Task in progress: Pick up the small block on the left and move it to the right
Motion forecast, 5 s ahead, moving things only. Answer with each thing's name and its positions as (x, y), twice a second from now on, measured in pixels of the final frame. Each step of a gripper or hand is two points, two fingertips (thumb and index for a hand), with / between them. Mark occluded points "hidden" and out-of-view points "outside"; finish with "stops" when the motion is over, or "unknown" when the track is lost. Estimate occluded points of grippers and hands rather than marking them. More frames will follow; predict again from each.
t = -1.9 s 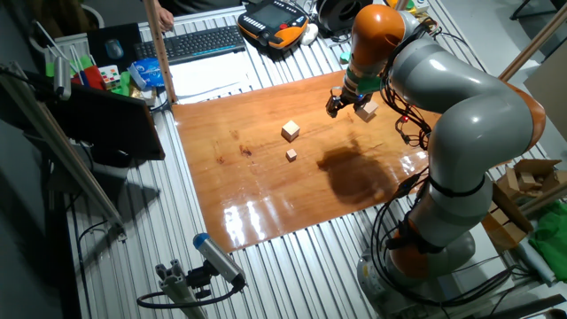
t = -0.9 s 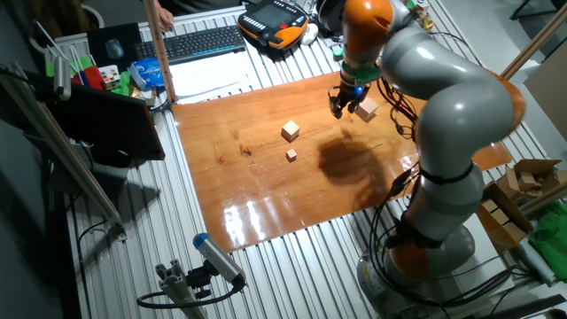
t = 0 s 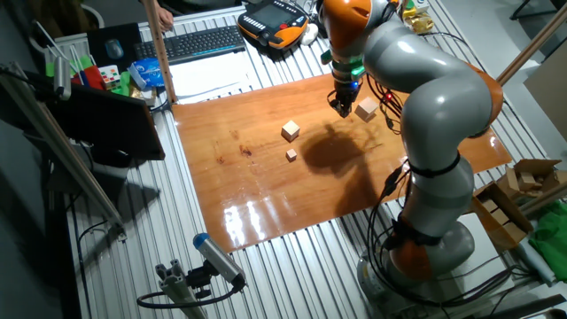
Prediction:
gripper: (343, 114)/(343, 114) (343, 114)/(343, 114) (342, 114)/(342, 114) (343, 112)/(343, 112) (349, 98)/(354, 93) (349, 95)/(362, 84) (349, 96)/(363, 85) (353, 100)/(367, 89) (356, 104)/(370, 92) (358, 106)/(372, 94) (359, 109)/(373, 97)

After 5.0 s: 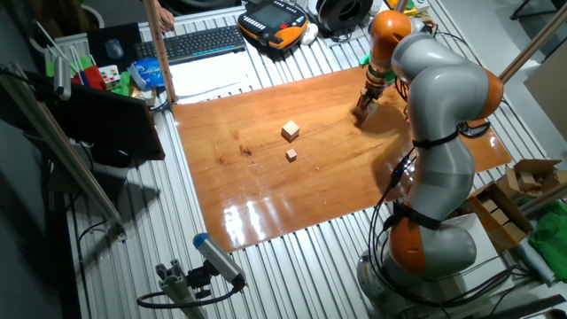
large wooden cube: (367, 109) (366, 110) (359, 108) (357, 110) (350, 113) (336, 117) (325, 121) (323, 122) (317, 123) (306, 126) (290, 134)
gripper: (359, 109)/(373, 97) (360, 110)/(370, 101) (355, 107)/(365, 98) (350, 111)/(363, 103) (341, 112)/(357, 107) (328, 116)/(345, 112) (316, 119)/(333, 117) (315, 120)/(332, 116) (311, 121)/(327, 115) (298, 123)/(315, 120) (283, 131)/(300, 130)

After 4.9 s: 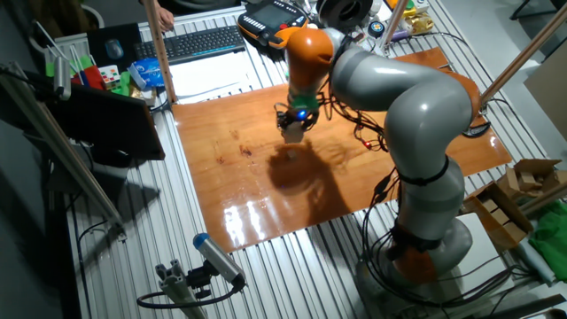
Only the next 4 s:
large wooden cube: (292, 132) (281, 140) stops
human hand: (173, 22)/(170, 30) (173, 22)/(170, 30) (173, 22)/(170, 30) (173, 22)/(170, 30) (173, 22)/(170, 30) (173, 22)/(170, 30) (180, 21)/(177, 30) (205, 23)/(203, 32) (228, 29)/(226, 36)
gripper: (285, 130)/(303, 128) (272, 136)/(290, 137) (271, 139)/(288, 139) (270, 140)/(287, 140) (271, 140)/(288, 137) (271, 137)/(290, 134) (289, 129)/(300, 126) (308, 117)/(309, 117) (322, 113)/(322, 113)

